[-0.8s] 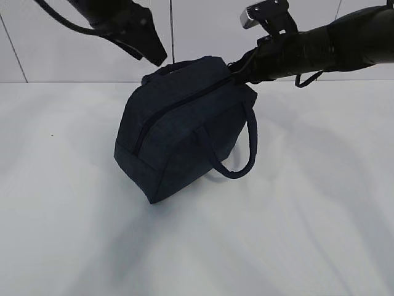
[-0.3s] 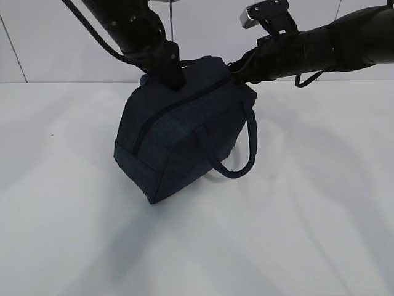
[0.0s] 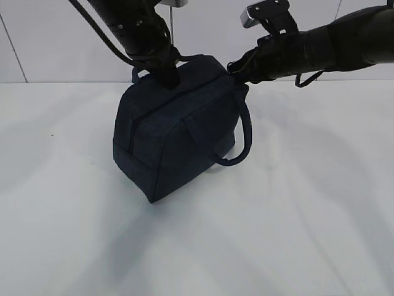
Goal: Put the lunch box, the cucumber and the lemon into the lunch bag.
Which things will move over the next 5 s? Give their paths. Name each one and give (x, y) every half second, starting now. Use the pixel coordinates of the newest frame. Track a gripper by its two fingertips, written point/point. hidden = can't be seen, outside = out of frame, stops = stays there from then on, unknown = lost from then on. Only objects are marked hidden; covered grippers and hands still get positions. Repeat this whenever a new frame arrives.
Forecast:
dark navy lunch bag: (180, 126) (169, 104) (164, 86) (167, 76) (169, 75) (176, 77) (189, 78) (196, 76) (190, 72) (186, 77) (194, 80)
robot's left gripper: (175, 83)/(176, 84) (170, 60)/(170, 60) (167, 31)/(167, 31) (166, 26)/(166, 26) (166, 23)/(166, 23) (170, 42)/(170, 42) (181, 37)/(181, 37) (190, 20)/(190, 20) (190, 6)/(190, 6) (192, 4)/(192, 4) outside
robot's right gripper: (229, 74)/(229, 74) (237, 72)/(237, 72) (238, 67)/(238, 67) (242, 41)/(242, 41) (243, 29)/(243, 29) (241, 25)/(241, 25) (255, 21)/(255, 21) (273, 19)/(273, 19) (262, 36)/(262, 36) (254, 44)/(254, 44) (253, 36)/(265, 34)

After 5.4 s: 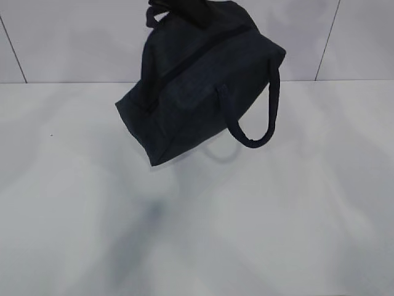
dark navy lunch bag: (200, 82) (205, 107) (210, 131) stops
robot's left gripper: (207, 21)/(207, 21) (215, 83)/(215, 83) (193, 81)/(208, 82) (165, 2)/(183, 1) outside outside stops

